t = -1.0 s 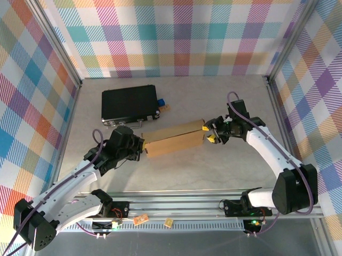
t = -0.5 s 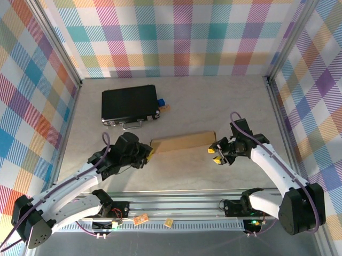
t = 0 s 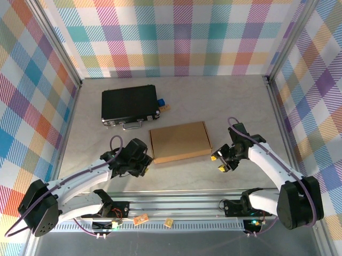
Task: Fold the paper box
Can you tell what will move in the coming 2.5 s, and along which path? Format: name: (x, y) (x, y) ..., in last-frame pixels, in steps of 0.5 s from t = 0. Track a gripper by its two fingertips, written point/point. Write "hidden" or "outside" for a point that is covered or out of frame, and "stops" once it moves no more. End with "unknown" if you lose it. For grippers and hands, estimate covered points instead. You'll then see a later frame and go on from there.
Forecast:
robot's left gripper: (147, 168)/(151, 162) (115, 129)/(128, 113) (88, 146)/(109, 140) (100, 141)/(118, 136) (104, 139)/(121, 135) (105, 126)/(123, 123)
robot's right gripper: (213, 160)/(219, 167) (231, 114)/(250, 124) (236, 139)/(257, 140) (228, 130)/(246, 131) (225, 130)/(243, 130) (226, 121)/(243, 120)

